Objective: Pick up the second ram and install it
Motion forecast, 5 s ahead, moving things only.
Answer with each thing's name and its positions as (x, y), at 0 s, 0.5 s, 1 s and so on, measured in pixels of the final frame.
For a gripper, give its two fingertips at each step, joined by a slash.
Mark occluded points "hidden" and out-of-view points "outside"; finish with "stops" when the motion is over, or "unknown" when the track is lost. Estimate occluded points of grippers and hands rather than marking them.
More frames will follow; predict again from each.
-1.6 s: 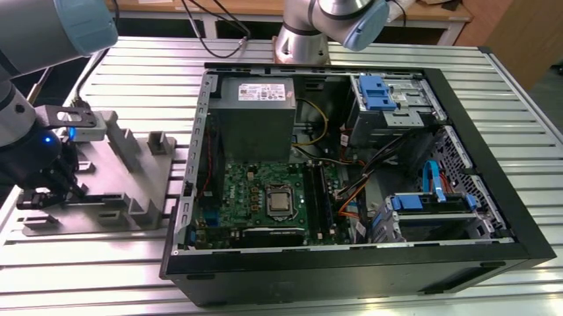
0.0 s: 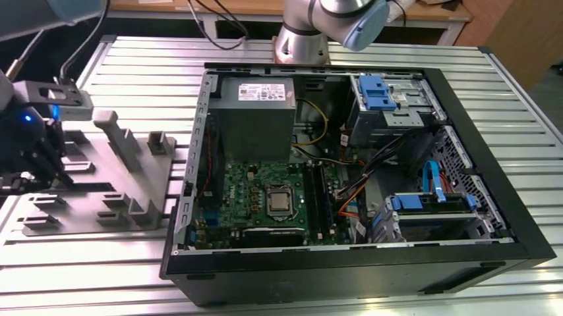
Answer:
dark blue RAM stick: (67, 189) (60, 181) (52, 172) (44, 164) (35, 154) (24, 143) (13, 132) (14, 128) (18, 126) (22, 123) (29, 121)
gripper: (69, 190)/(69, 191) (61, 183)/(61, 184) (53, 175)/(53, 176) (44, 166)/(43, 167) (34, 157)/(33, 158) (23, 146)/(22, 148) (10, 135)/(9, 136) outside (0, 125)/outside (12, 125)/(11, 126) (28, 125)/(27, 126)

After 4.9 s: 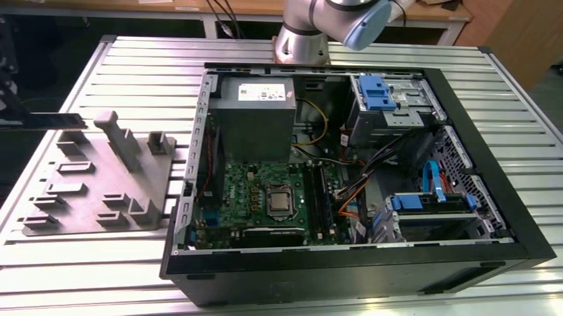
dark blue RAM stick: (26, 121) (44, 121) (62, 121) (81, 121) (101, 121) (122, 121) (145, 121) (163, 121) (182, 121) (200, 121) (218, 121)
gripper: (24, 125)/(23, 126) (42, 125)/(42, 126) (62, 124)/(61, 125) (82, 124)/(81, 125) (101, 124)/(101, 125) (121, 124)/(120, 125) (141, 124)/(140, 125) (161, 123)/(161, 125) (180, 123)/(180, 124) (198, 123)/(198, 124) (217, 123)/(217, 124)

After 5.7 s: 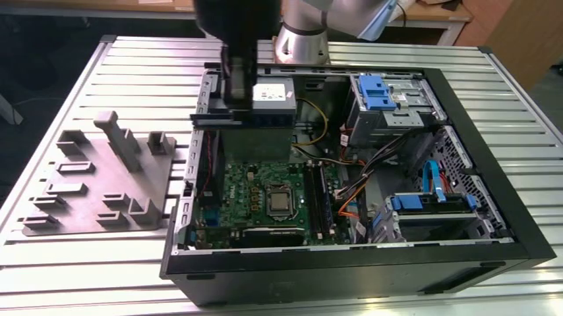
dark blue RAM stick: (244, 121) (260, 121) (278, 122) (292, 124) (294, 128) (294, 133) (294, 137) (294, 140) (294, 143) (293, 146) (293, 149)
gripper: (242, 123)/(242, 124) (259, 123)/(259, 124) (277, 123)/(277, 124) (290, 124)/(291, 125) (293, 128)/(293, 130) (294, 133)/(294, 134) (294, 137)/(294, 138) (293, 141)/(294, 143) (293, 142)/(293, 143) (293, 145)/(293, 146) (293, 149)/(293, 150)

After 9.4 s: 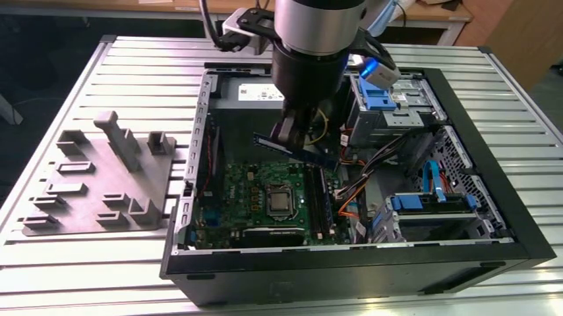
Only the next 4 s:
dark blue RAM stick: (296, 151) (296, 152) (297, 152) (298, 153) (299, 153) (300, 154) (301, 156) stops

